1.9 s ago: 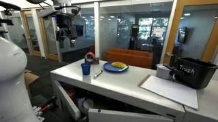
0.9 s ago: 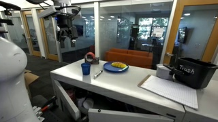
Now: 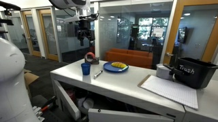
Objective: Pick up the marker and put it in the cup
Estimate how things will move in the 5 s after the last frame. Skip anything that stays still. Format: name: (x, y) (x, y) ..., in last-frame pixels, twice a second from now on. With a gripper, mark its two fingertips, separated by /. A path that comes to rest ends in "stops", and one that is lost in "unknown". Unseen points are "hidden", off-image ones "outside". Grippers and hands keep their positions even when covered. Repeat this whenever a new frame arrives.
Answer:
gripper: (91, 46)/(83, 46) (99, 52)/(91, 50) (103, 57)/(95, 55) (105, 61)/(97, 59) (105, 61)/(97, 59) (106, 65)/(97, 63) (105, 71)/(97, 69) (105, 73)/(96, 71) (104, 74)/(95, 73) stops

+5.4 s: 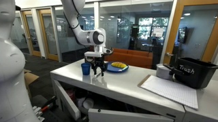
white marker with black cap: (98, 74) (99, 74) (101, 70) (103, 65) (100, 57) (99, 50) (93, 50) (82, 54) (88, 52) (92, 52) (93, 55)
gripper: (103, 76)/(96, 75) (99, 75)/(97, 75) (100, 74)/(98, 74) (102, 67)/(101, 66) (100, 58)/(99, 58) (100, 51)/(98, 51) (92, 52)/(91, 52) (82, 55)/(82, 54) (89, 52)/(88, 52) (92, 54)/(92, 54) (93, 56)/(92, 56)

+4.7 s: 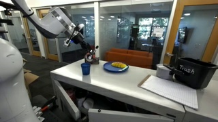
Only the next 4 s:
white marker with black cap: (93, 53) (92, 57) (91, 60) (89, 64) (87, 66) stops
gripper: (93, 54)/(92, 54) (92, 58)/(91, 58) (90, 61)/(89, 61) (89, 62)/(88, 62) (90, 62)/(87, 61) (89, 61)/(84, 60) (92, 58)/(87, 56) (94, 54)/(89, 52) (97, 51)/(91, 49)

